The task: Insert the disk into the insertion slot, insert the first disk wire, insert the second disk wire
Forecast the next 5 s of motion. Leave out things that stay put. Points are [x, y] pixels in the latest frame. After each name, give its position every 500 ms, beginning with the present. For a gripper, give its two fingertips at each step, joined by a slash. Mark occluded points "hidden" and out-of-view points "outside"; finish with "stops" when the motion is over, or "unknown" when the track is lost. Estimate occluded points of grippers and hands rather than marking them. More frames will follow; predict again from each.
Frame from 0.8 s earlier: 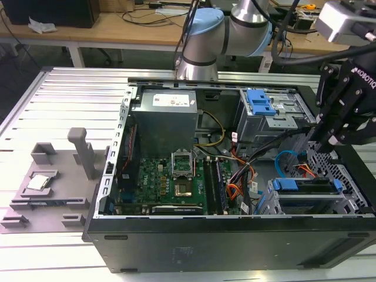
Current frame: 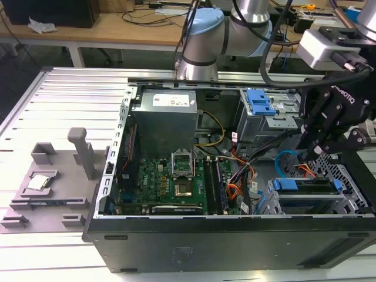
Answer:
black cable connector with blue wire: [302, 157] [302, 157] [302, 157] [302, 157] [301, 157] [303, 163] [305, 167] [308, 171] [310, 174] stops
gripper: [306, 144]/[313, 154] [302, 145]/[309, 154] [302, 148]/[309, 157] [304, 150]/[307, 154] [305, 152]/[307, 154] [308, 159]/[310, 162] [306, 163]/[308, 166] [310, 166]/[312, 169] [313, 168]/[315, 171] stops

